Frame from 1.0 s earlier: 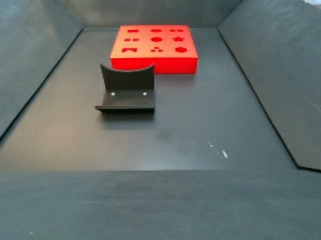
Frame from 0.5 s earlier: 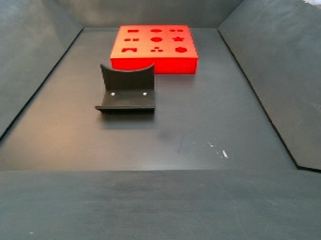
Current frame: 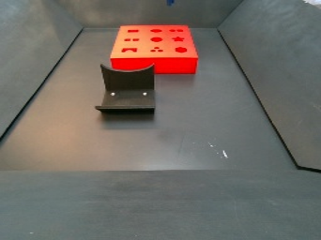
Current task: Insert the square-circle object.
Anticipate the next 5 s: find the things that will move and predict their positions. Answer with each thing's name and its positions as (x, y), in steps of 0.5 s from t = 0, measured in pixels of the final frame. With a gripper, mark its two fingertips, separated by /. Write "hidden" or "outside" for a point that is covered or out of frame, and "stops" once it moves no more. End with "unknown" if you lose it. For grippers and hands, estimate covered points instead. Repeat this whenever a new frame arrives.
blue two-pronged square-circle peg: (171, 1) (175, 3) (172, 5) (169, 7) (168, 8) (172, 7) (174, 12) (177, 15) (177, 15) (177, 17) (176, 21)
robot gripper: outside outside outside outside (168, 1)/(168, 0) outside (175, 6)/(174, 3) (177, 9)/(177, 6) (178, 10)/(177, 7) (178, 12)/(177, 10) (176, 18)/(175, 15)

